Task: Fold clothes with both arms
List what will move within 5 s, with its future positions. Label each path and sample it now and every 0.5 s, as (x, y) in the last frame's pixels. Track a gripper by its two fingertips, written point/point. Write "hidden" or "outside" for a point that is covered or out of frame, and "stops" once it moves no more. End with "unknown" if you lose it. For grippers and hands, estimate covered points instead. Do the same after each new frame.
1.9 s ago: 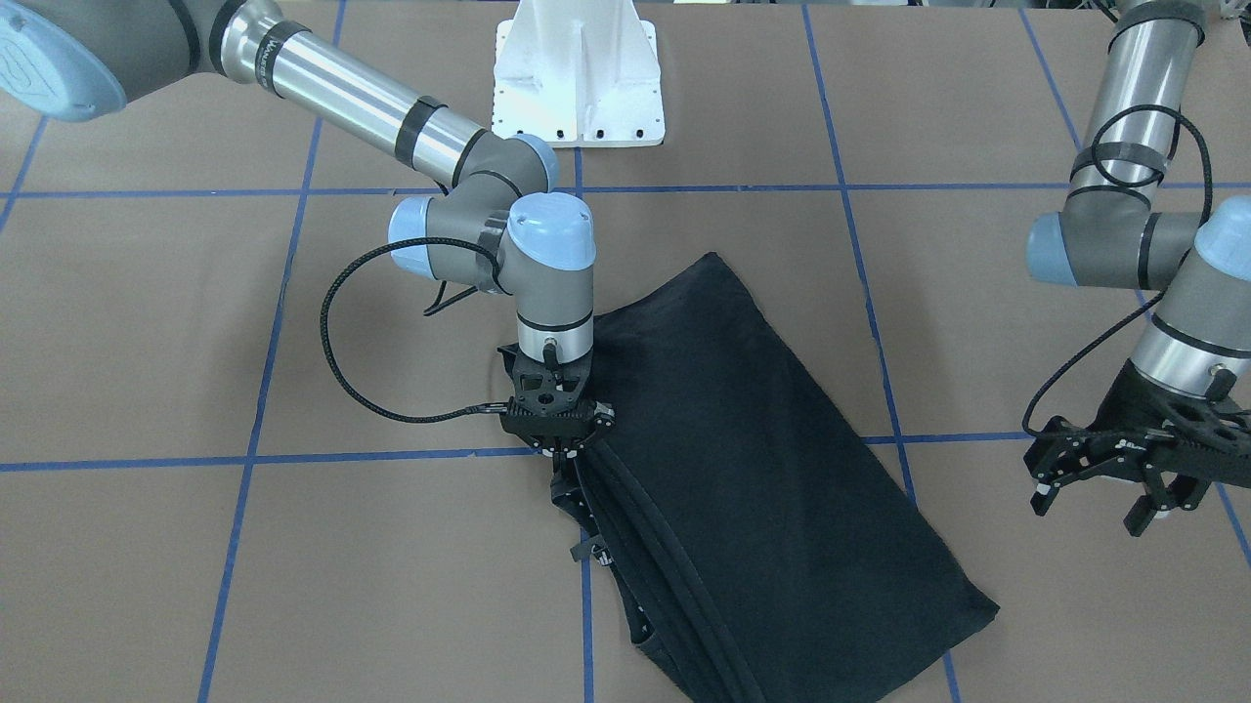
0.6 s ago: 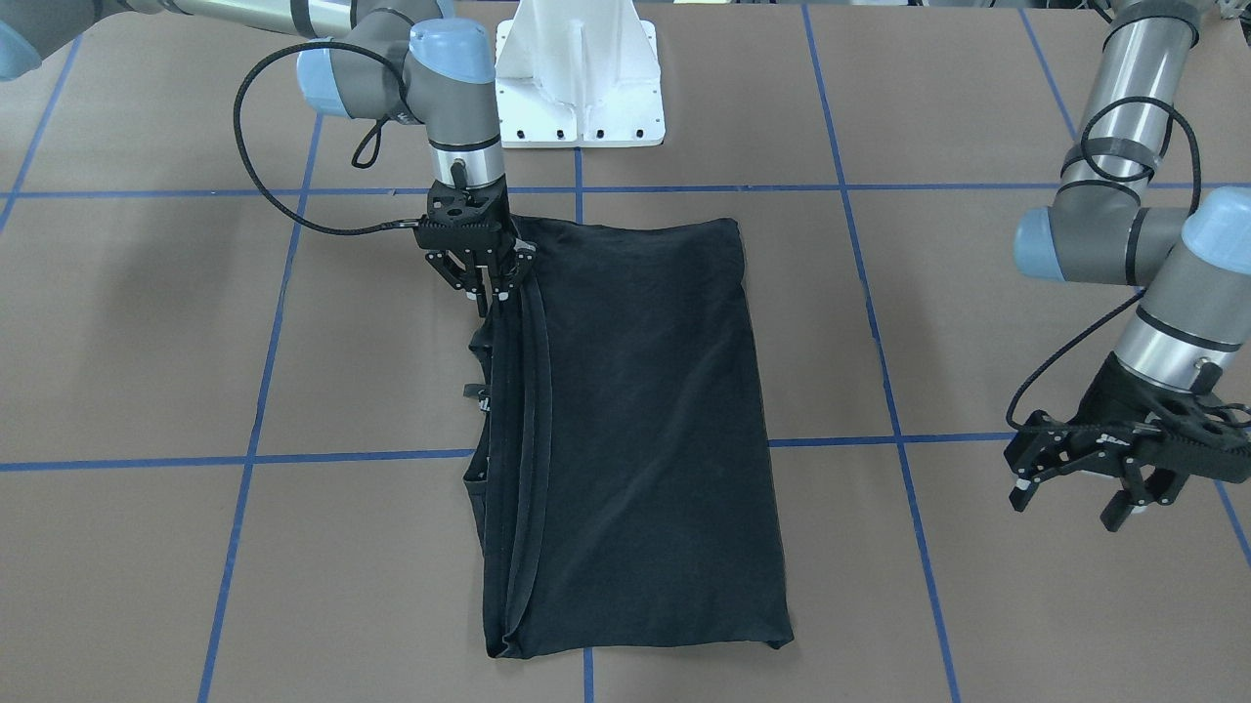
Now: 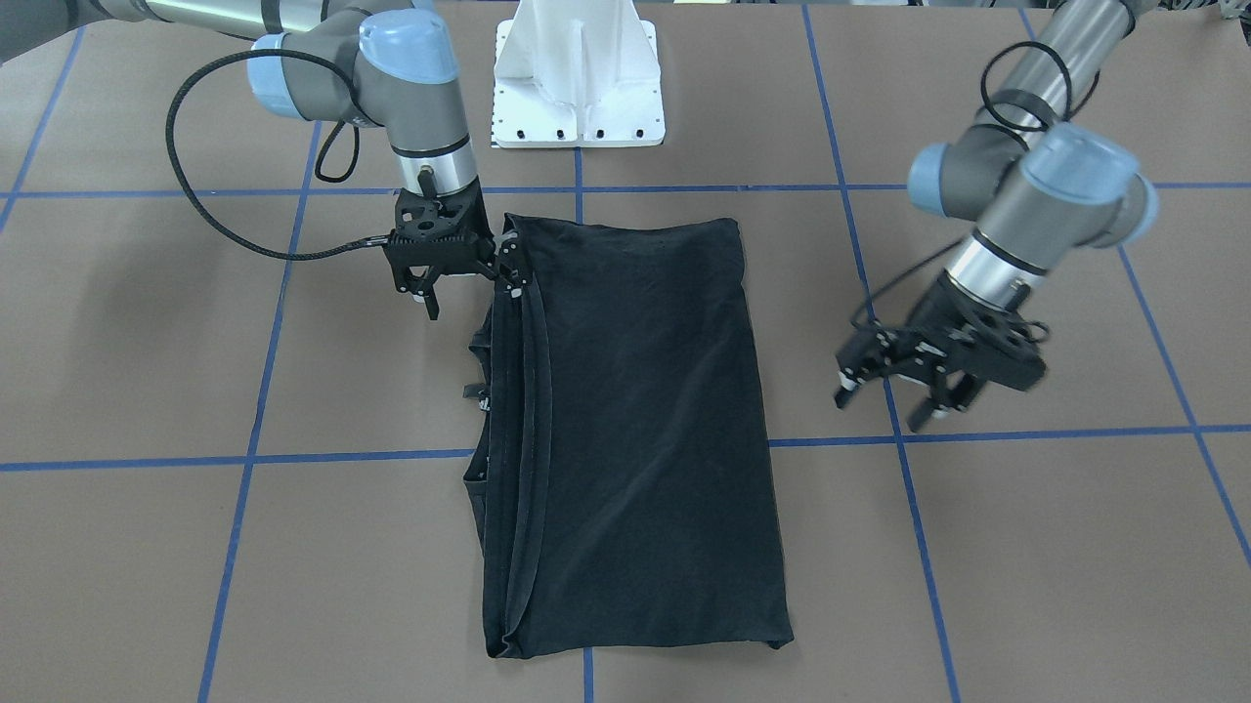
robot's left gripper: (909, 428)/(841, 406) (802, 290)/(744, 271) (748, 232)/(698, 223) (732, 237)/(701, 233) (744, 240)/(714, 237) (740, 240)/(717, 237) (724, 236)/(723, 236) stops
robot's right gripper: (506, 315)/(442, 319) (498, 301)/(425, 307) (497, 300)/(424, 306) (498, 299)/(425, 305) (500, 298)/(427, 304) (505, 294)/(433, 300) (528, 272)/(462, 272) (537, 265)/(483, 262) (529, 282)/(482, 279) (530, 291)/(486, 288) (527, 295)/(492, 292)

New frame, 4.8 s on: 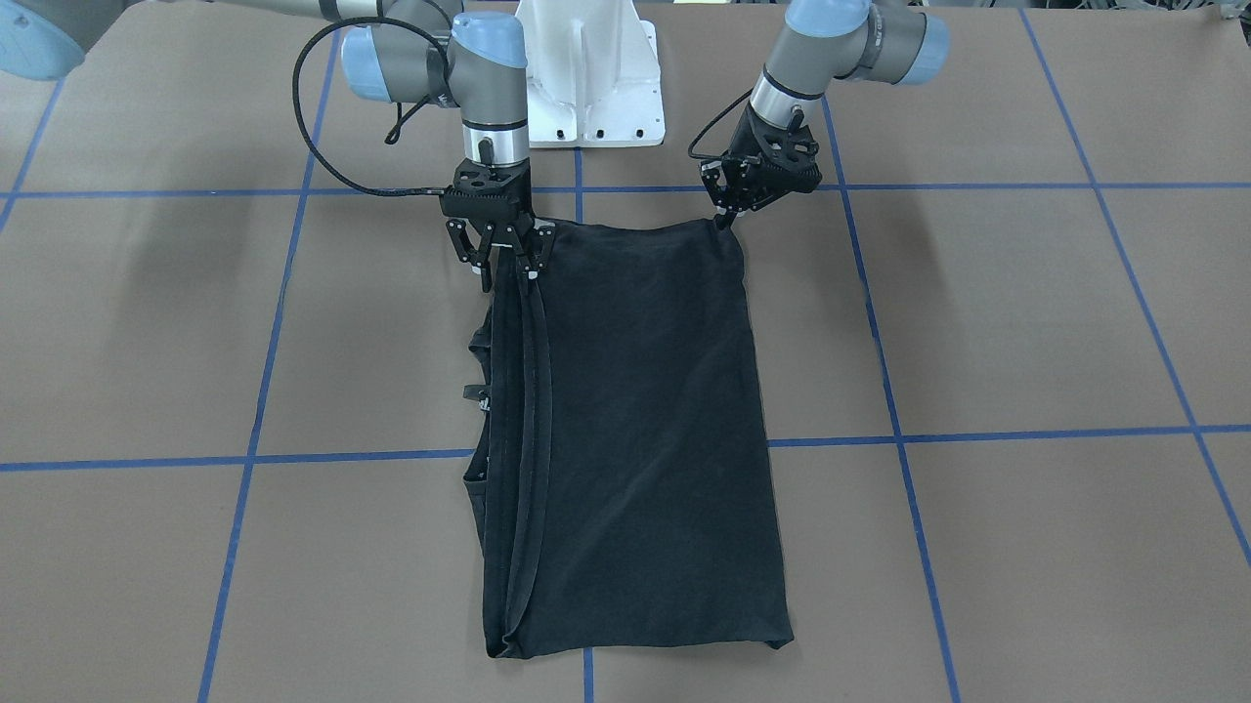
black T-shirt: (628, 437) (628, 437) (628, 437) (628, 437) (628, 437) (624, 426) (615, 394) (594, 334) (594, 384) (594, 429) (593, 445)
robot's left gripper: (722, 229)/(722, 229) (722, 229)/(722, 229) (722, 228)/(722, 228) (722, 228)/(721, 228) (722, 228)/(721, 228) (718, 220)/(718, 220) (714, 169)/(713, 169) (711, 129)/(711, 129) (718, 254)/(717, 254) (751, 389)/(750, 389) (751, 508)/(744, 508)
robot's right gripper: (528, 295)/(488, 291) (523, 295)/(506, 294) (519, 296)/(506, 295) (524, 298)/(492, 296) (515, 300)/(500, 299) (510, 296)/(508, 296) (497, 241)/(496, 242) (482, 210)/(480, 210) (474, 316)/(472, 316) (488, 414)/(486, 414) (483, 486)/(479, 486)

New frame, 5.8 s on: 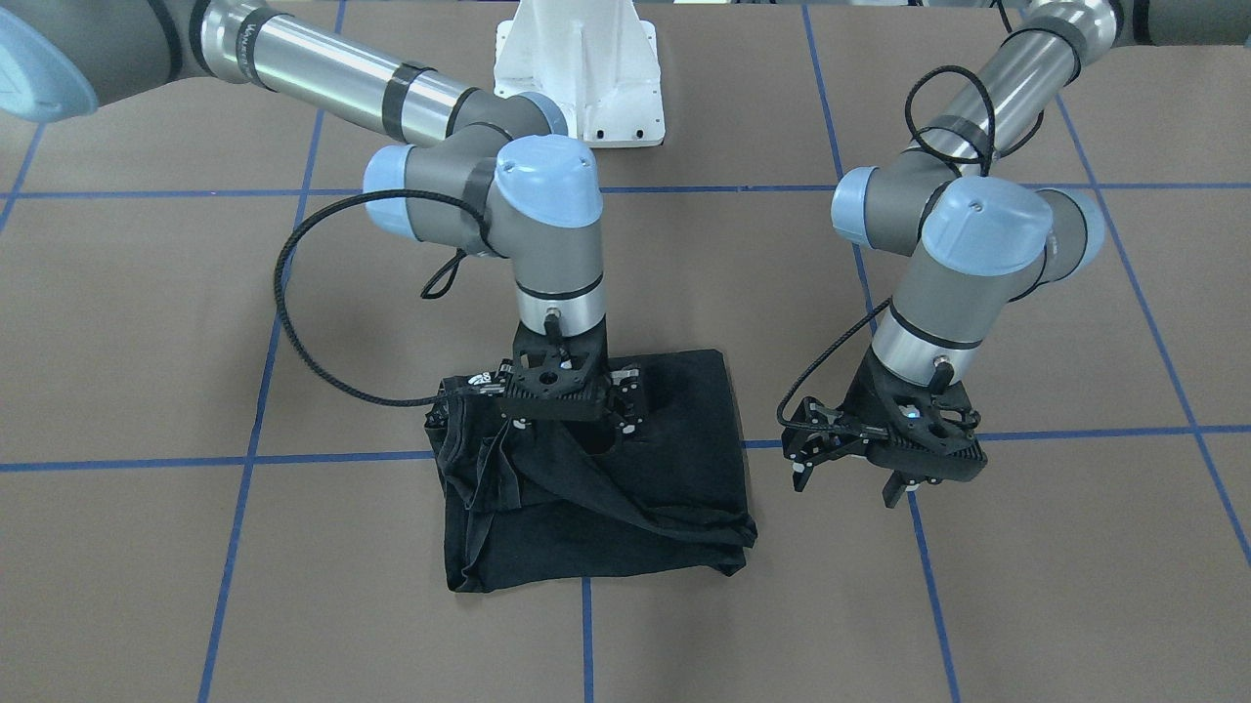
black T-shirt: (590, 471) (589, 471) (587, 472) (583, 478) (577, 488) (570, 499) stops
robot's left gripper: (880, 502)/(798, 486) (888, 497)/(806, 481) (890, 493)/(807, 476) (894, 484)/(810, 466) (895, 473)/(810, 456) (910, 443)/(823, 427) (1005, 334)/(914, 315) outside/(1148, 253) outside outside outside
robot's right gripper: (612, 448)/(533, 445) (618, 409)/(572, 405) (583, 452)/(542, 446) (525, 566)/(483, 557) (544, 624)/(486, 613) (560, 611)/(475, 599) (430, 492)/(339, 492) (136, 364)/(34, 377) outside outside outside

